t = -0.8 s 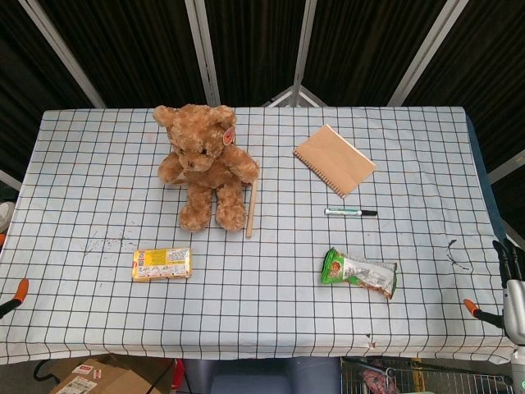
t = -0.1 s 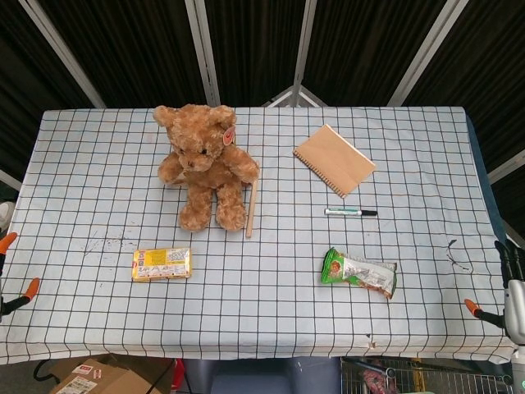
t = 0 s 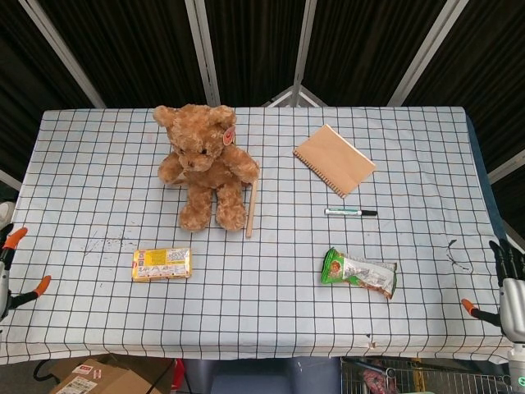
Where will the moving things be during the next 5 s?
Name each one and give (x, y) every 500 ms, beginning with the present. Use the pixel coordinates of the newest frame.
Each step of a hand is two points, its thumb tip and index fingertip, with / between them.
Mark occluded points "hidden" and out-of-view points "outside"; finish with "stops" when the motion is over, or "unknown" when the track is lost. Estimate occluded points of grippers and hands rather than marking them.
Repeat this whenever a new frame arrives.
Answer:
left hand: (48, 277)/(25, 229) (103, 226)/(83, 181) (147, 196)/(129, 156) (170, 187)/(154, 154) (180, 183)/(168, 155) (185, 181)/(171, 157) (183, 179)/(172, 158) (182, 176)/(173, 157) stops

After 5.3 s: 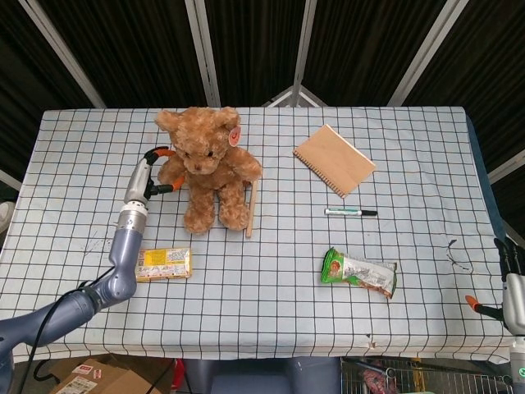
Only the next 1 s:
left hand: (184, 176)/(174, 153) (162, 188)/(146, 151) (63, 258)/(43, 217)
right hand: (467, 296)/(495, 239) (466, 297)/(494, 239) (458, 296)/(484, 237)

